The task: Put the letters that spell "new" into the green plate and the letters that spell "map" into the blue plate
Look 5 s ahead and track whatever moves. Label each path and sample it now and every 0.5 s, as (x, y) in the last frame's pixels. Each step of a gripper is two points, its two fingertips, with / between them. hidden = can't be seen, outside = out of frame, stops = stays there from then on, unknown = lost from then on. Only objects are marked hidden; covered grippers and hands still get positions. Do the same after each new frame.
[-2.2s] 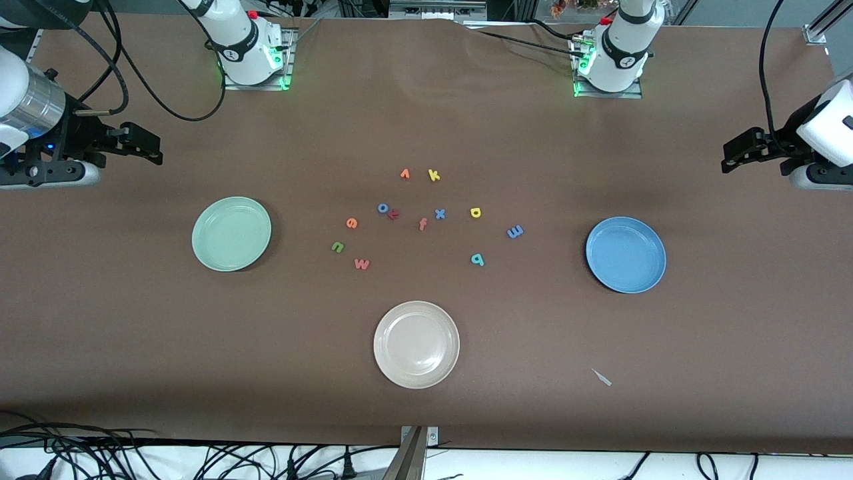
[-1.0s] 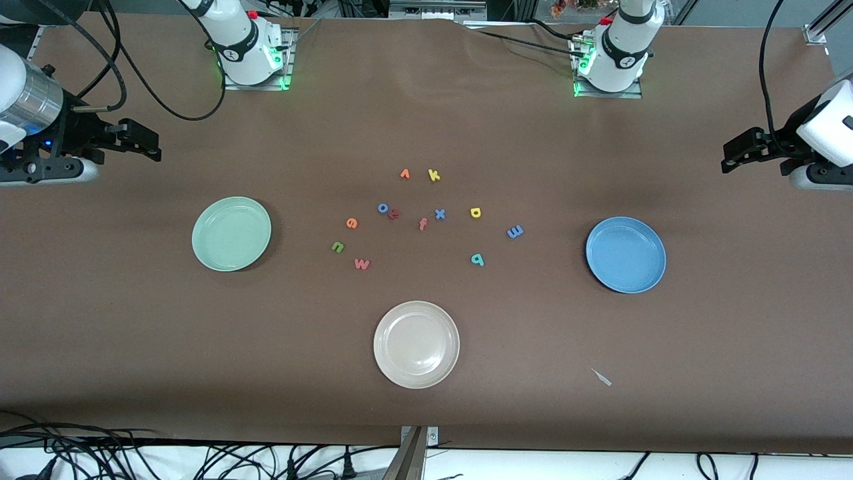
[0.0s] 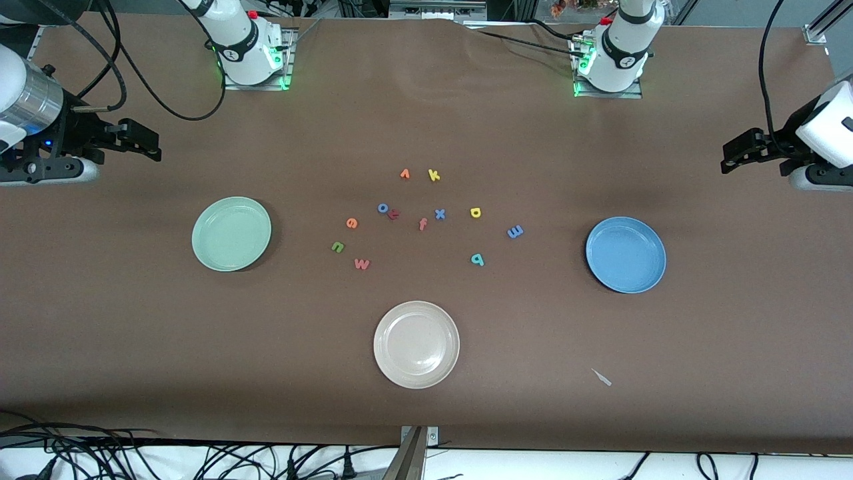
robot's left gripper: (724, 168)/(779, 170) (724, 168)/(779, 170) (724, 168)/(779, 170) (723, 170)/(777, 171) (723, 171)/(777, 173) (716, 176)/(770, 179) (633, 197)/(680, 206) (533, 207)/(575, 211) (476, 196)/(512, 198) (460, 209)/(492, 209) (458, 210)/(487, 210)
robot's right gripper: (106, 159)/(158, 157) (106, 159)/(158, 157) (106, 159)/(158, 157) (107, 159)/(158, 157) (108, 160)/(159, 157) (127, 166)/(178, 164) (179, 188)/(226, 191) (250, 204)/(292, 209) (298, 205)/(336, 213) (308, 210)/(345, 218) (322, 214)/(358, 222)

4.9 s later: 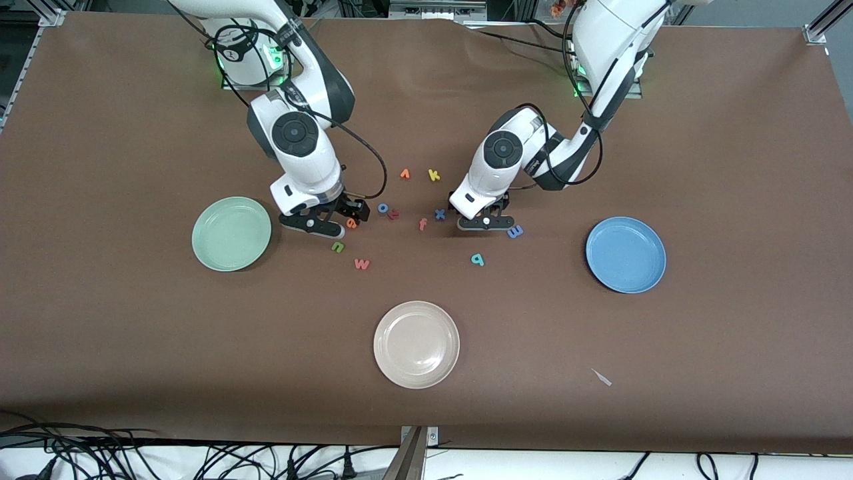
robot's left gripper: (459, 211)/(488, 210) (460, 210)/(486, 210) (466, 210)/(482, 210) (470, 210)/(480, 210) (498, 211)/(508, 211) (567, 226)/(577, 230) (611, 238)/(621, 244) (589, 237)/(620, 249) (528, 249)/(563, 247) (476, 255)/(507, 240) (468, 264)/(494, 247)
robot's right gripper: (320, 213)/(356, 221) (343, 217)/(376, 227) (336, 216)/(368, 226) (335, 218)/(364, 227) (336, 218)/(363, 226) (340, 220)/(361, 226) (342, 221)/(362, 227) (344, 223)/(359, 227) (344, 225)/(353, 227) (282, 222)/(293, 223) (220, 217)/(232, 217)

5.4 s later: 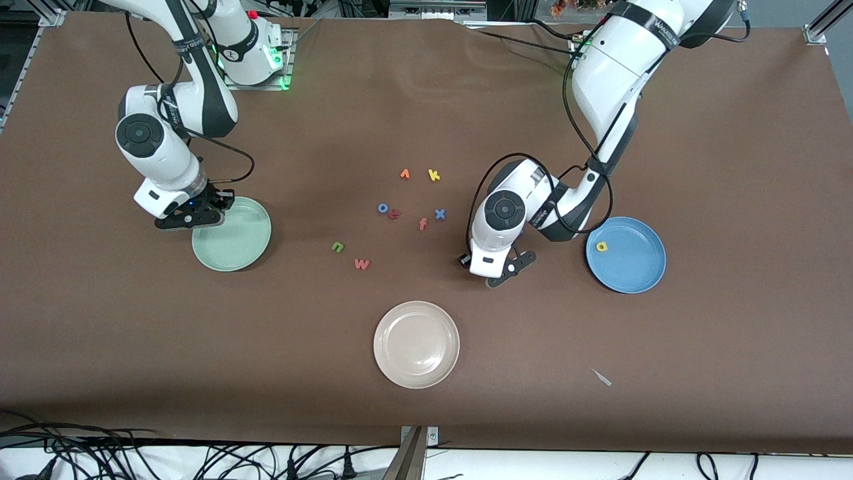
green letter n: (337, 247) (337, 247) (337, 247) (337, 247) (337, 247) (337, 247) (337, 247) (337, 247) hidden hidden (255, 220)
robot's left gripper: (471, 262)/(489, 250) (477, 262)/(486, 256) (489, 266)/(498, 260) (542, 261)/(554, 259) (596, 257)/(608, 258) (606, 252)/(625, 254) (573, 248)/(609, 246) (532, 246)/(563, 229) (516, 254)/(530, 223) (523, 255)/(521, 222) (525, 249)/(516, 218)
robot's right gripper: (210, 214)/(221, 213) (205, 215)/(229, 212) (227, 215)/(253, 215) (290, 227)/(315, 231) (320, 243)/(344, 249) (327, 244)/(350, 250) (330, 245)/(348, 249) (334, 246)/(343, 249) (287, 239)/(298, 240) (243, 223)/(253, 223) (240, 219)/(254, 218)

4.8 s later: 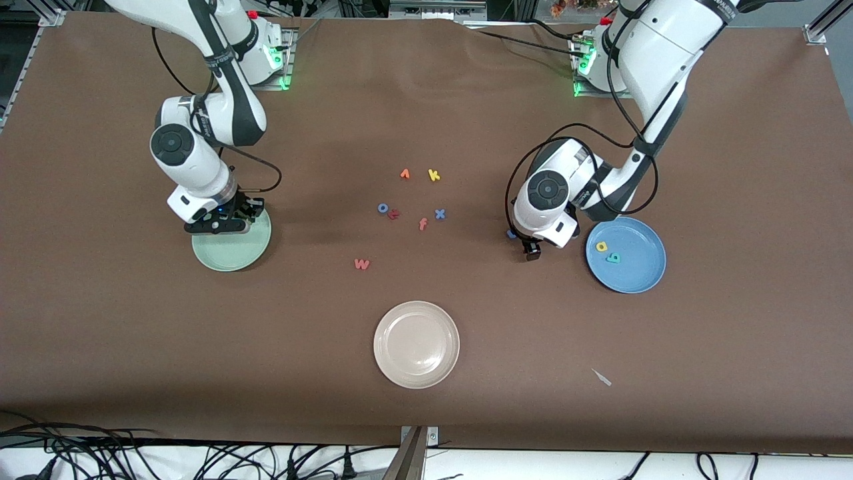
blue letter m: (514, 232) (514, 232) hidden hidden hidden hidden hidden hidden hidden (613, 251) (613, 251)
robot's left gripper: (526, 251)/(518, 219) (524, 250)/(514, 219) (519, 247)/(511, 222) (516, 241)/(514, 231) (516, 243)/(513, 234) (535, 249)/(536, 239) (577, 249)/(583, 240) (613, 252)/(623, 245) (613, 256)/(646, 244) (656, 248)/(696, 244) (668, 233)/(711, 229)
robot's right gripper: (242, 220)/(252, 220) (234, 219)/(259, 218) (243, 224)/(268, 225) (303, 239)/(328, 243) (334, 252)/(359, 259) (339, 253)/(363, 261) (348, 254)/(372, 263) (350, 257)/(373, 265) (353, 258)/(371, 265) (356, 261)/(369, 265) (345, 262)/(358, 266)

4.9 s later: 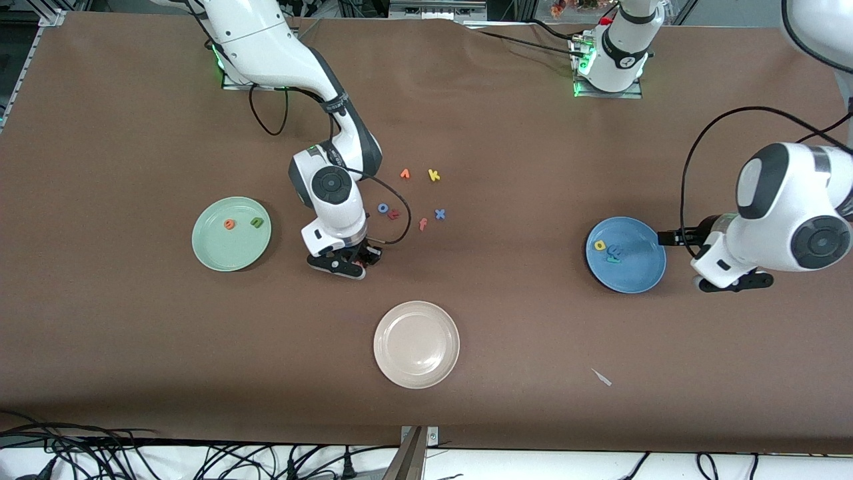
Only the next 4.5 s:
pink letter w: hidden (316, 265) (240, 241) stops
robot's left gripper: (664, 235)/(706, 231) (673, 222)/(717, 215) (693, 188)/(744, 195) (721, 172)/(776, 178) (722, 170)/(778, 175) stops
robot's right gripper: (351, 261)/(364, 265) (305, 259)/(320, 261) (231, 242)/(247, 241) (207, 227)/(225, 225) (201, 225)/(235, 222) (196, 219)/(235, 216) (167, 194)/(211, 190) (146, 183)/(194, 178) (143, 183)/(193, 177) (118, 167)/(170, 162)

